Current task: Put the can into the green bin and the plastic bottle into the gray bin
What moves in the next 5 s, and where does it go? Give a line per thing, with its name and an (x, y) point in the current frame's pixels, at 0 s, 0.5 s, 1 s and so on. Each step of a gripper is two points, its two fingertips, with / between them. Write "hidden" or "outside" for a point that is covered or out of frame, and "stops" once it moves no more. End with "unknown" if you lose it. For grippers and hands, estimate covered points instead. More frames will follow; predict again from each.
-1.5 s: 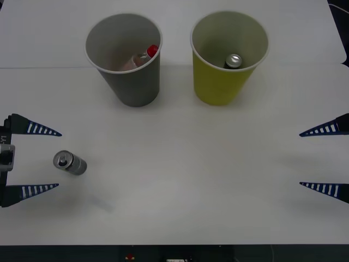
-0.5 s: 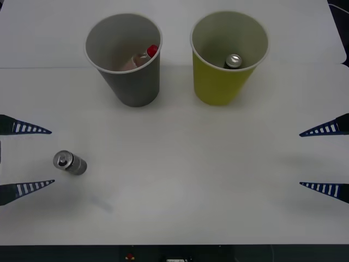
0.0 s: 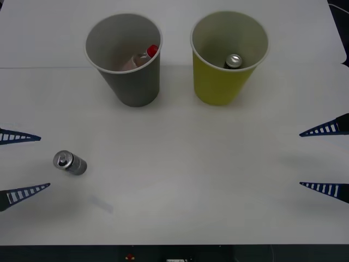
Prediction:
silver drink can: (70, 163) (70, 163) (70, 163) (70, 163) (70, 163) (70, 163) (71, 163) (71, 163) (73, 162) (74, 160) (76, 155)
robot's left gripper: (47, 184)/(39, 142) (43, 185)/(24, 149) (46, 185)/(19, 159) (57, 184)/(29, 166) (74, 181)/(49, 167) (81, 176)/(56, 161) (89, 169)/(64, 154) (90, 164)/(71, 152) (81, 158)/(80, 157) (84, 154)/(83, 153) (85, 151)/(84, 150)

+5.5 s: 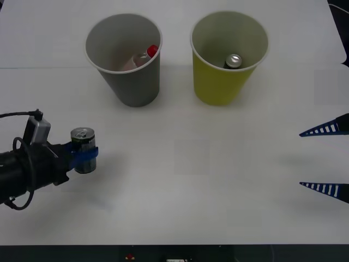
silver drink can: (84, 150) (103, 139) (122, 121) (148, 94) (176, 61) (208, 31) (233, 18) (233, 21) (231, 41) (228, 61) (228, 65)
robot's left gripper: (95, 146)/(94, 145) (115, 136)/(113, 135) (129, 121)/(128, 119) (157, 96)/(156, 94) (183, 59)/(181, 57) (216, 30)/(214, 29) (241, 14)/(239, 13) (245, 21)/(227, 8) (227, 37)/(201, 10) (177, 62)/(160, 26) (133, 100)/(122, 57)

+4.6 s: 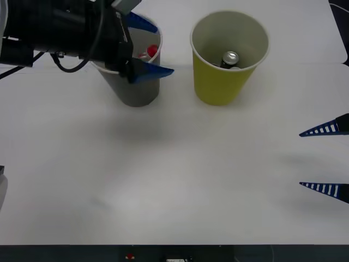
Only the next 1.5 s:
robot's left gripper: (167, 69)/(152, 31) (123, 108)/(113, 65) (85, 141)/(78, 96) (62, 171)/(58, 124)

